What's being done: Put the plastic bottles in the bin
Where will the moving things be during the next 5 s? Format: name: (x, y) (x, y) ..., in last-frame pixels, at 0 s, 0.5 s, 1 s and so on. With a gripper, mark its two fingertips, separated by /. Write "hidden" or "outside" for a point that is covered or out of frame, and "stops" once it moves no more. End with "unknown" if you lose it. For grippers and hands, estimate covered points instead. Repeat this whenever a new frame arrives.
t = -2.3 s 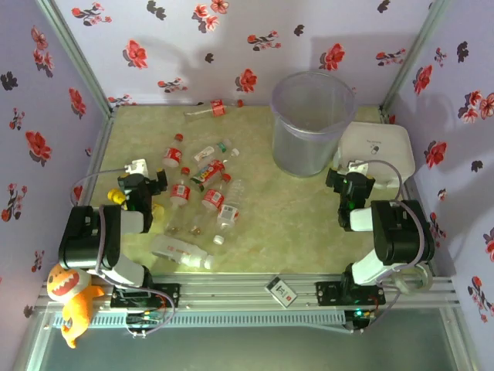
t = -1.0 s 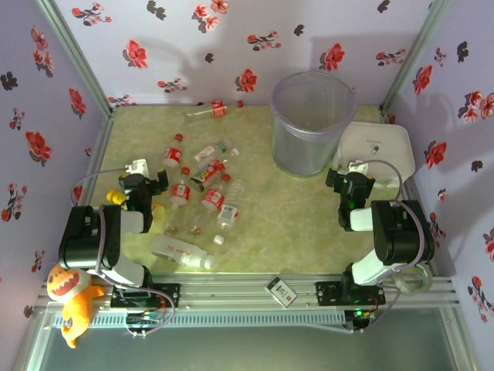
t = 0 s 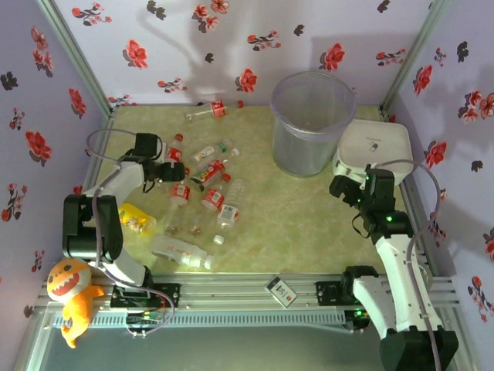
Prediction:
clear cola bottle with red label: (171, 161) (171, 161) (169, 158) (186, 143) (218, 141) (234, 141) (236, 135) (263, 97) (295, 86) (322, 84) (311, 112)
robot's left gripper: (154, 175)/(179, 173) (159, 180)/(177, 178) (161, 180)/(175, 179) (173, 155)/(187, 156) (218, 174)/(229, 176) (227, 174)/(237, 176) (225, 171)/(240, 174) (184, 176)/(208, 172) (140, 207)/(162, 188) (127, 223)/(148, 200) (126, 225)/(145, 202)
robot's right gripper: (339, 182)/(365, 194) (330, 182)/(354, 194) (331, 178)/(356, 190) (303, 165)/(327, 169) (237, 152)/(258, 153) (225, 145)/(242, 149) (225, 140)/(237, 143) (246, 95)/(258, 95) (299, 66)/(312, 69) (311, 86)/(323, 87) (300, 106)/(316, 107)

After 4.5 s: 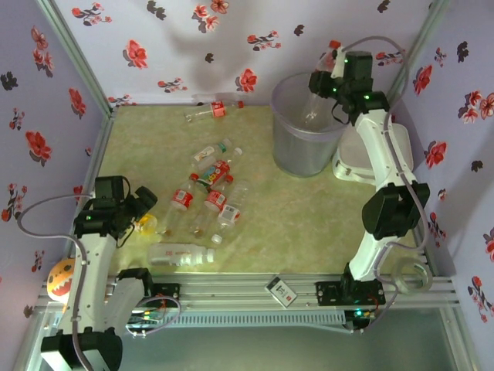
clear cola bottle with red label: (322, 84) (311, 112) (304, 129) stops
yellow bottle: (132, 216) (132, 216) (132, 216) (132, 216) (132, 216) (128, 213) (143, 178) (197, 158) (222, 155) (226, 153) (241, 133)
robot's left gripper: (127, 222)/(148, 199) (126, 225)/(146, 201) (126, 227)/(144, 204) (130, 231)/(147, 207) (135, 231)/(148, 210) (138, 229)/(148, 214) (136, 197)/(148, 184) (197, 177)/(211, 174) (221, 176)/(233, 179) (225, 175)/(236, 178) (225, 174)/(237, 178)
robot's right gripper: (313, 79)/(325, 81) (302, 106)/(316, 106) (297, 105)/(319, 104) (308, 88)/(336, 88) (313, 124)/(341, 126) (315, 150)/(342, 152) (311, 154)/(335, 158) (252, 149)/(270, 150) (224, 149)/(242, 153) (217, 147)/(231, 152) (218, 146)/(230, 150)

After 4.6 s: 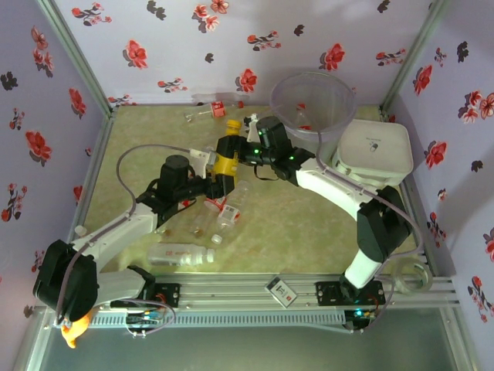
yellow bottle: (227, 153) (244, 127) (261, 102) (290, 78) (312, 78) (304, 105) (301, 119) (299, 126) (298, 132) stops
robot's left gripper: (225, 175)/(236, 179) (221, 172)/(239, 178) (206, 177)/(227, 185) (168, 192)/(193, 188) (164, 199)/(190, 195) (164, 201)/(190, 197) (165, 203)/(191, 199) (166, 204)/(192, 200) (163, 206)/(189, 203) (156, 219)/(183, 214) (154, 224)/(178, 220)
robot's right gripper: (217, 147)/(230, 152) (220, 145)/(232, 149) (230, 104)/(244, 105) (287, 61)/(304, 62) (302, 66)/(319, 68) (292, 98)/(308, 98) (289, 115)/(304, 116) (285, 120)/(305, 122) (291, 107)/(314, 108) (320, 115)/(349, 117) (318, 140)/(345, 147)

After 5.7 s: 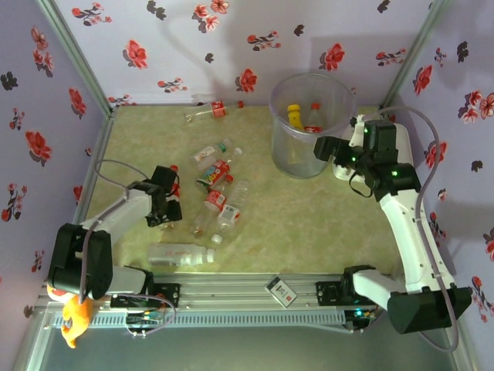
clear cola bottle with red label: (170, 198) (180, 152) (224, 145) (240, 149) (247, 139) (262, 105) (289, 81) (332, 82) (323, 109) (316, 122) (313, 126)
robot's left gripper: (159, 219)/(175, 216) (173, 175)/(186, 173) (223, 169)/(234, 170) (237, 172)/(246, 174) (237, 172)/(246, 175) (225, 172)/(248, 179) (202, 185)/(227, 187) (201, 192)/(227, 192) stops
robot's right gripper: (320, 144)/(347, 150) (290, 135)/(317, 136) (244, 136)/(265, 139) (232, 133)/(249, 138) (233, 133)/(245, 137) (234, 106)/(248, 107) (287, 53)/(304, 56) (325, 69)/(342, 72) (315, 97)/(331, 99) (307, 115)/(322, 117) (302, 117)/(325, 120)

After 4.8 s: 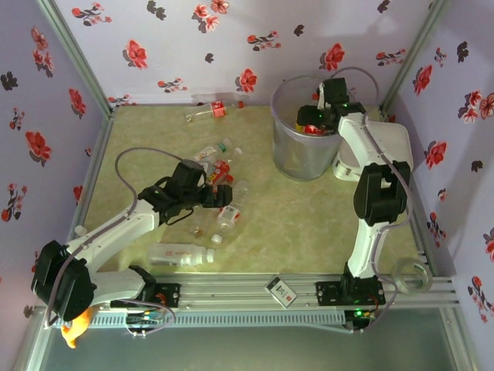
clear cola bottle with red label: (313, 126) (311, 127) (306, 128) stops
frosted white bottle: (181, 254) (181, 254) (181, 254) (181, 254) (181, 254) (181, 253) (178, 246) (172, 226) (169, 217) (166, 217) (164, 208)
robot's left gripper: (203, 193)/(228, 193) (202, 193)/(227, 193) (189, 203)/(215, 201) (162, 227)/(190, 220) (151, 255)/(179, 237) (162, 265)/(183, 242) (169, 247)/(179, 236) (158, 221)/(174, 212) (158, 230)/(183, 217) (161, 245)/(183, 234) (166, 233)/(180, 227)
robot's right gripper: (303, 119)/(324, 122) (304, 112)/(326, 115) (304, 114)/(321, 116) (308, 97)/(335, 99) (307, 111)/(334, 114) (306, 113)/(331, 115) (307, 112)/(333, 115) (308, 115)/(334, 117) (308, 115)/(334, 117) (308, 115)/(334, 118) (305, 118)/(331, 120)

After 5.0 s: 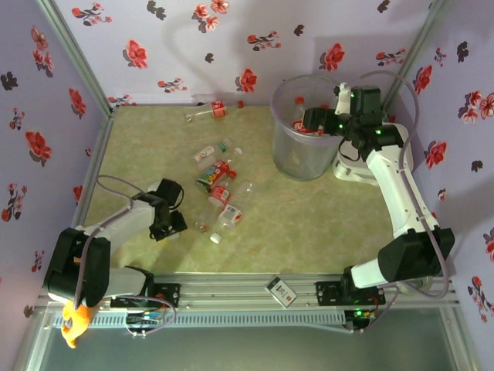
frosted white bottle: (164, 210) (168, 180) (205, 148) (222, 152) (229, 148) (242, 124) (321, 71) (319, 85) (308, 105) (302, 115) (297, 125)
robot's left gripper: (166, 234)/(179, 228) (169, 208)/(183, 203) (208, 172)/(220, 172) (227, 176)/(238, 179) (228, 174)/(239, 177) (216, 172)/(238, 179) (207, 181)/(230, 186) (197, 197)/(222, 200) (195, 203)/(218, 207) stops
robot's right gripper: (307, 117)/(333, 119) (286, 125)/(313, 124) (239, 130)/(261, 130) (219, 132)/(238, 135) (219, 136)/(232, 137) (223, 115)/(236, 114) (307, 55)/(322, 58) (322, 65)/(335, 70) (306, 87)/(317, 92) (295, 110)/(306, 115) (290, 106)/(311, 113)

